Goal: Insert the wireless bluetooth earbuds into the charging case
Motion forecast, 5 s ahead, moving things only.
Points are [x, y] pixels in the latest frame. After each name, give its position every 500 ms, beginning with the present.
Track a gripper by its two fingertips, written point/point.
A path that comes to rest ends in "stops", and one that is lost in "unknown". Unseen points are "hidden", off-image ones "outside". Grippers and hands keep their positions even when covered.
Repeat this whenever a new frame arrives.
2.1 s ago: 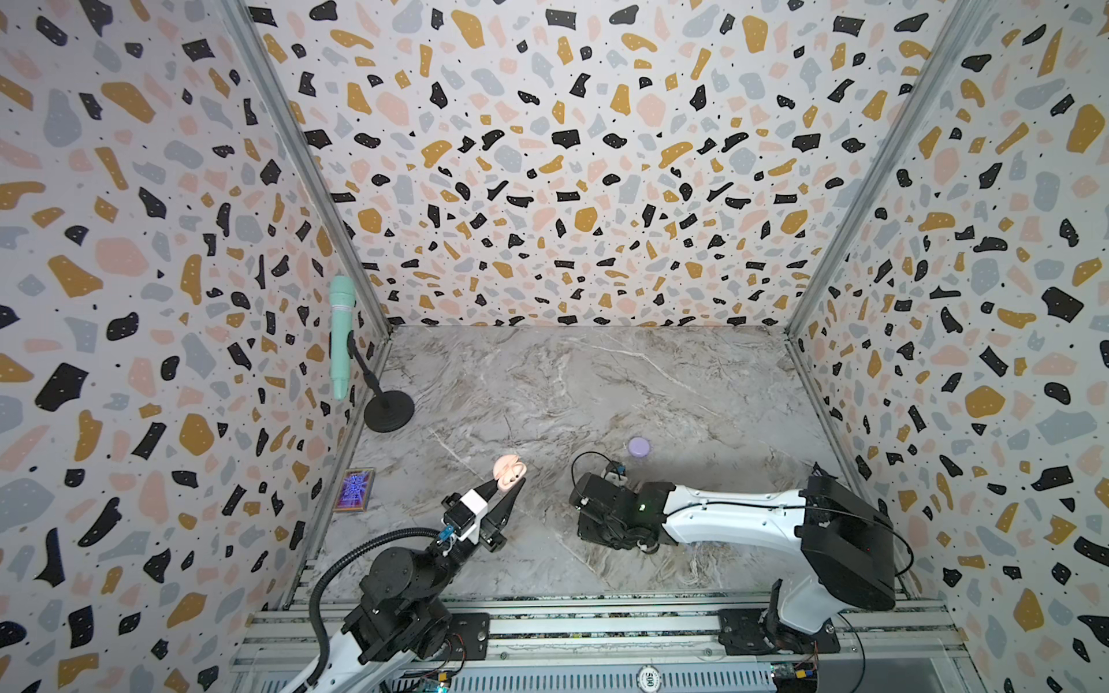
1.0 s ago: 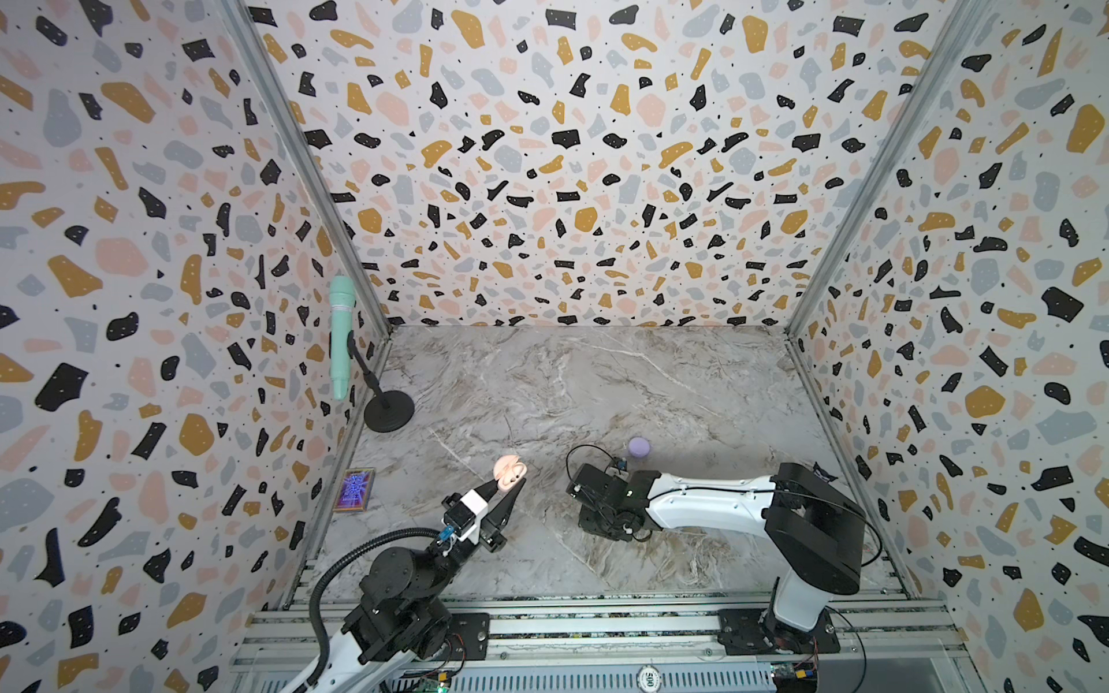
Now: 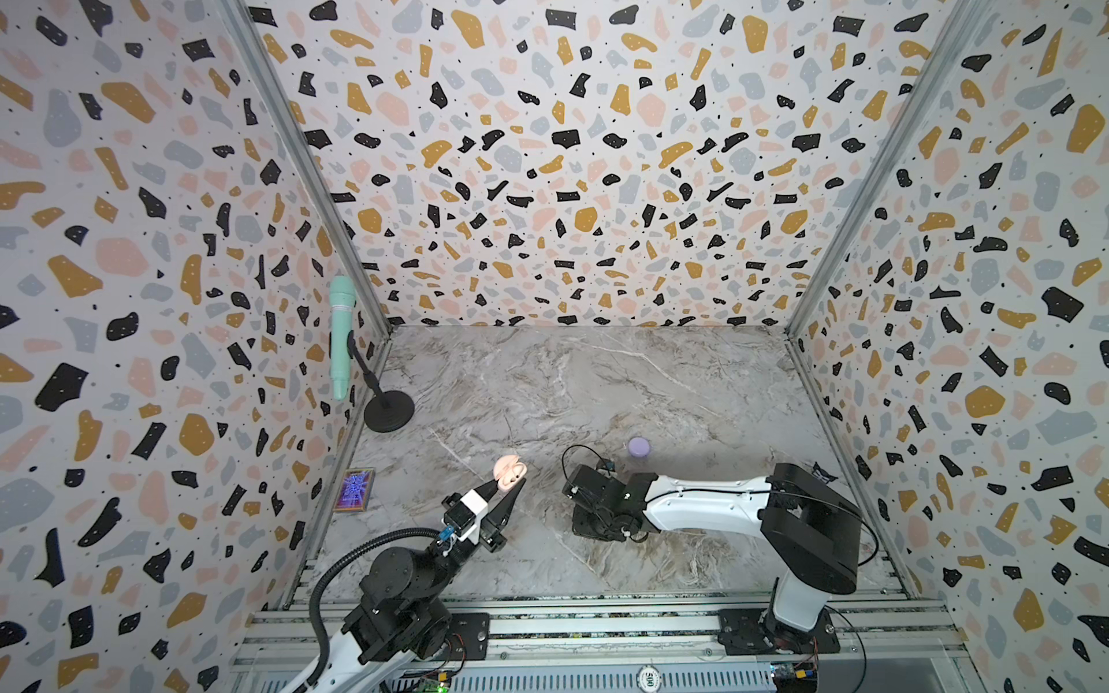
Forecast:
right gripper: [577, 521]/[580, 537] [574, 533]/[578, 548] [573, 546]/[576, 564] [575, 547]/[578, 564] [578, 531]/[581, 546] [580, 511]/[584, 527] [579, 513]/[580, 527] [573, 506]/[576, 517] stops

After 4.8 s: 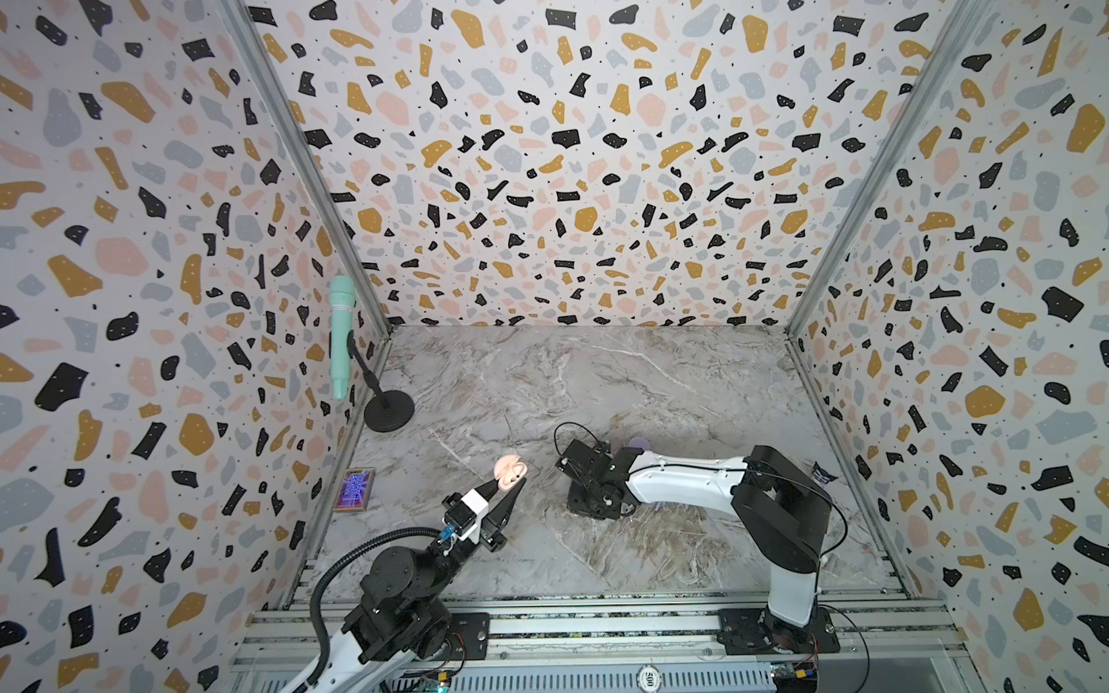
pink charging case: [509, 470] [528, 470] [535, 469] [532, 472] [546, 482] [559, 495] [567, 503] stops
left gripper: [504, 476]/[523, 482] [519, 476]/[540, 483] [526, 477]/[548, 483] [523, 481]/[547, 484] [537, 487]/[558, 492] [550, 498]/[569, 505] [560, 506]/[579, 515] stops
right gripper: [570, 502]/[574, 509] [580, 502]/[583, 509] [590, 507]/[593, 514] [597, 511]/[601, 518] [603, 511]/[607, 518] [599, 515]/[604, 521] [592, 525]/[597, 530] [588, 531]/[593, 536] [585, 537]/[590, 543] [581, 542]/[586, 547] [578, 546]/[583, 552]

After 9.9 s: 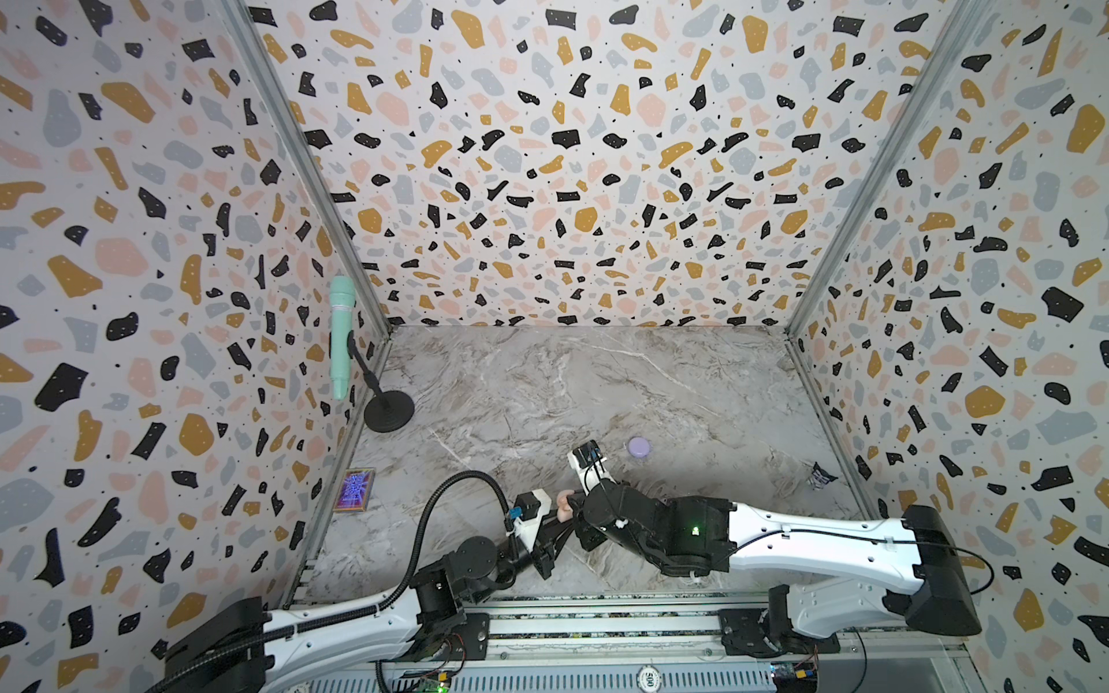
right gripper: [582, 544]/[587, 549] [582, 544]/[587, 549] [582, 544]/[587, 549] [581, 544]/[586, 549] [573, 519]/[587, 550] stops

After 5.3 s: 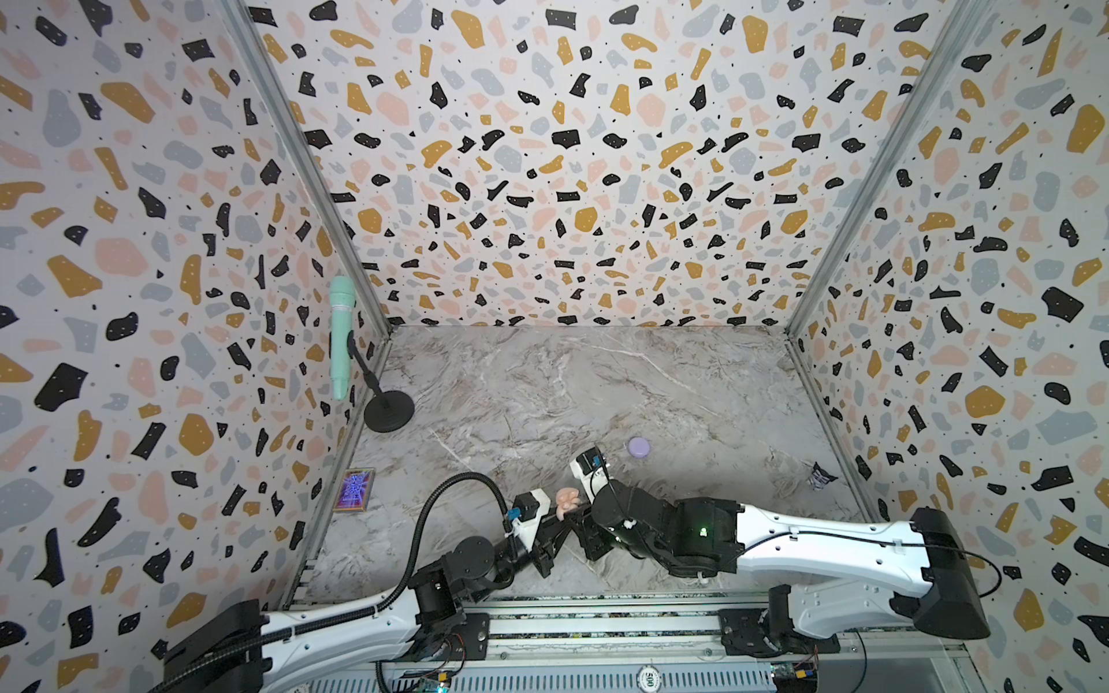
pink charging case: [567, 501] [568, 501] [572, 504] [577, 510] [580, 518] [575, 509] [568, 483] [568, 464] [561, 450] hidden hidden
left gripper: [558, 508]/[575, 515] [560, 508]/[577, 515] [563, 511]/[584, 518] [568, 519]/[586, 528] [572, 523]/[587, 532] [565, 511]/[587, 521] [560, 490]/[580, 494] [560, 471]/[577, 473] [556, 452]/[572, 459] [553, 457]/[568, 464] [550, 462]/[565, 468]
right gripper: [568, 513]/[589, 560] [560, 509]/[586, 554] [586, 466]/[617, 504] [586, 492]/[592, 524] [586, 501]/[584, 532] [631, 456]/[622, 492] [610, 480]/[643, 515] [608, 487]/[639, 521] stops

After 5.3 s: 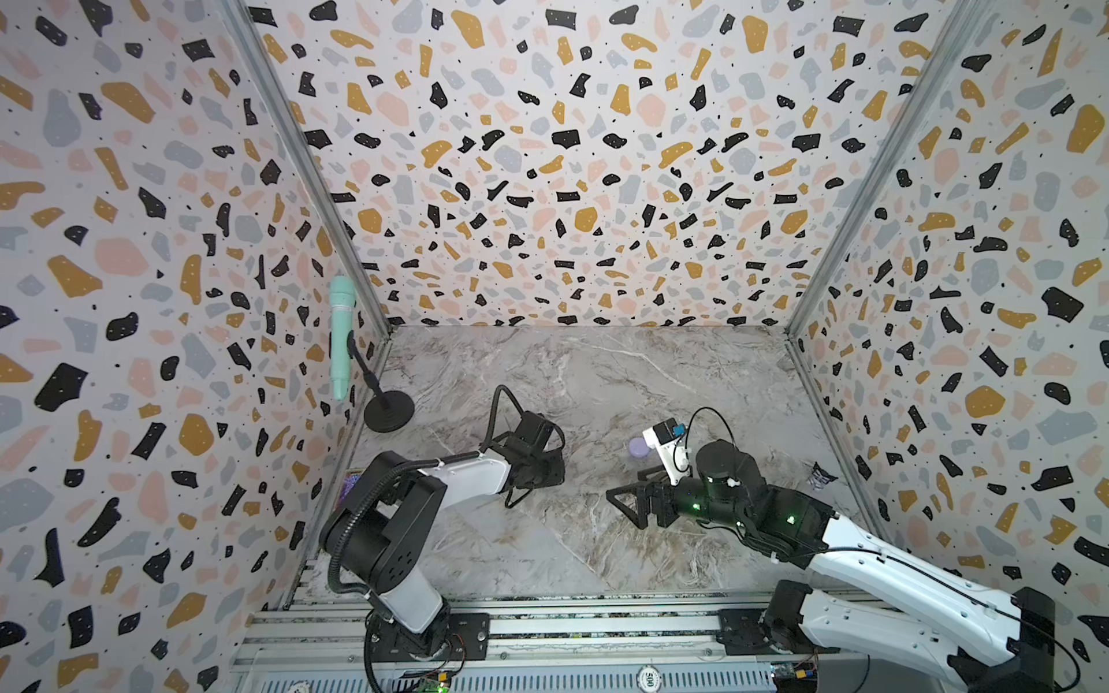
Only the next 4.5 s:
left gripper: [548, 464]/[563, 471] [543, 463]/[558, 470] [545, 447]/[558, 458] [551, 425]/[559, 445] [551, 419]/[553, 450] [568, 426]/[575, 454] [596, 421]/[607, 450] [631, 429]/[643, 451] [657, 420]/[669, 437] [677, 412]/[690, 426]
right gripper: [607, 494]/[639, 527] [605, 494]/[639, 527] [611, 490]/[641, 523] [625, 480]/[647, 512] [655, 457]/[665, 480] [657, 445]/[667, 468] [657, 437]/[667, 459] [682, 428]/[692, 454] [696, 432]/[709, 463] [707, 435]/[723, 470]

